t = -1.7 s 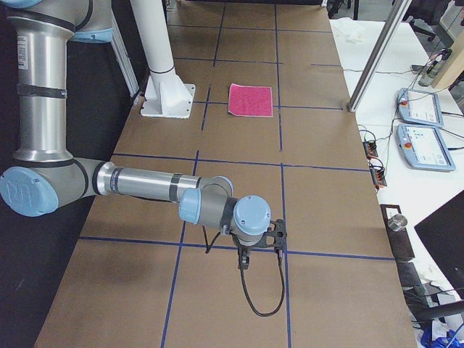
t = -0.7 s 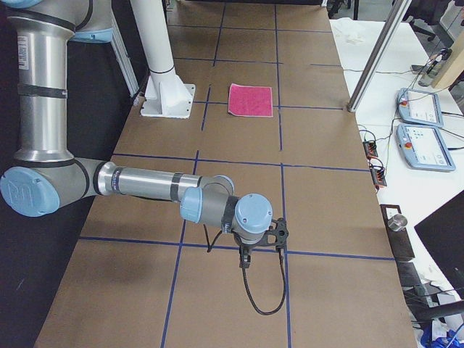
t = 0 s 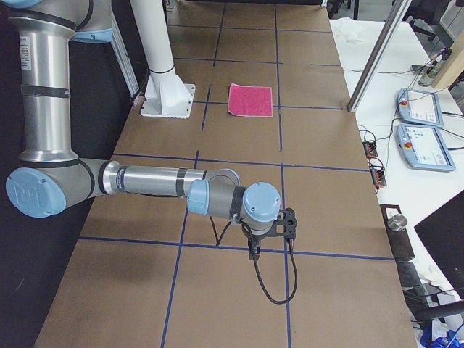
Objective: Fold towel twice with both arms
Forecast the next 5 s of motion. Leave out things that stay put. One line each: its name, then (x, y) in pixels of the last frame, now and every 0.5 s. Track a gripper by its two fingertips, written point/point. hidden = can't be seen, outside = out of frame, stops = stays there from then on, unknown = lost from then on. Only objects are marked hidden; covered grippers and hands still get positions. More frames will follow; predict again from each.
robot's left gripper: outside (267, 3)/(265, 9) (268, 22)/(266, 28) (257, 42)/(260, 49) (237, 62)/(241, 70) (231, 77)/(235, 85) (232, 81)/(235, 88) (233, 84)/(234, 87) stops
robot's right gripper: (254, 223)/(253, 250) (273, 197)/(276, 223) (281, 162)/(285, 184) (280, 131)/(280, 149) (268, 117)/(268, 134) (256, 109)/(253, 124) (245, 108)/(242, 122) (241, 104)/(237, 118) (239, 104)/(236, 118) (236, 105)/(232, 117) (233, 106)/(229, 116)

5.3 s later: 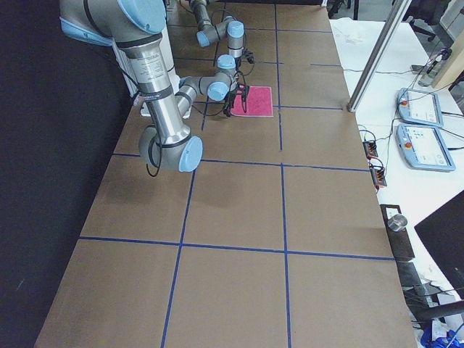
pink and gray towel: (251, 100) (251, 100) (252, 100) (254, 100) (257, 99) (260, 99) (263, 100) stops
robot's left gripper: (233, 85)/(233, 85) (233, 85)/(233, 85) (233, 85)/(233, 85) (239, 83)/(239, 83) (245, 82)/(245, 82) (255, 80)/(255, 80) (269, 85)/(271, 87) (271, 78)/(277, 85) (262, 73)/(269, 79) (252, 80)/(258, 86) (251, 83)/(255, 88)
robot's right gripper: (232, 108)/(228, 116) (230, 113)/(230, 113) (231, 111)/(231, 111) (238, 110)/(238, 110) (244, 110)/(244, 111) (260, 109)/(260, 109) (275, 108)/(275, 109) (284, 107)/(280, 117) (290, 104)/(285, 117) (291, 110)/(287, 124) (290, 115)/(286, 129)

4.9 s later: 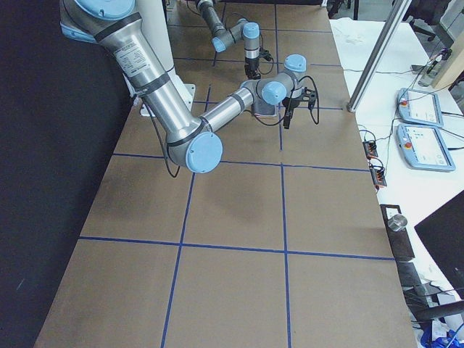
robot's left gripper: (250, 83)/(255, 88) (251, 84)/(255, 88) (252, 85)/(255, 88) (253, 86)/(254, 87) (257, 86)/(257, 86) (263, 93)/(263, 93) (266, 105)/(266, 105) (258, 112)/(259, 113) (254, 107)/(260, 114) (246, 83)/(252, 90) (251, 47)/(254, 55)
robot's right gripper: (290, 114)/(286, 128) (289, 116)/(285, 130) (289, 117)/(285, 131) (289, 118)/(285, 131) (288, 124)/(285, 138) (277, 145)/(278, 161) (273, 160)/(274, 176) (273, 162)/(274, 178) (273, 163)/(274, 179) (273, 169)/(275, 186) (270, 185)/(274, 206)

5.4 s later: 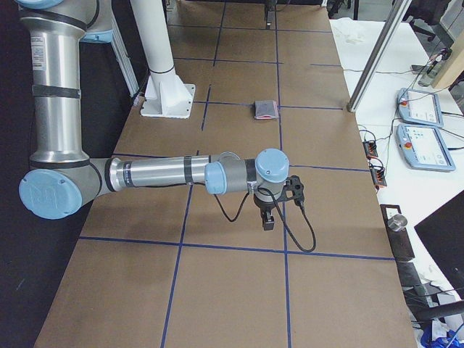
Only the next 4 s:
robot's left gripper: (266, 21)/(268, 29) outside/(271, 6) outside outside outside outside stops
robot's right gripper: (261, 200)/(266, 224) (257, 206)/(260, 231) (255, 212)/(258, 238) (254, 218)/(257, 243) (253, 221)/(255, 247) (252, 225)/(253, 251) stops

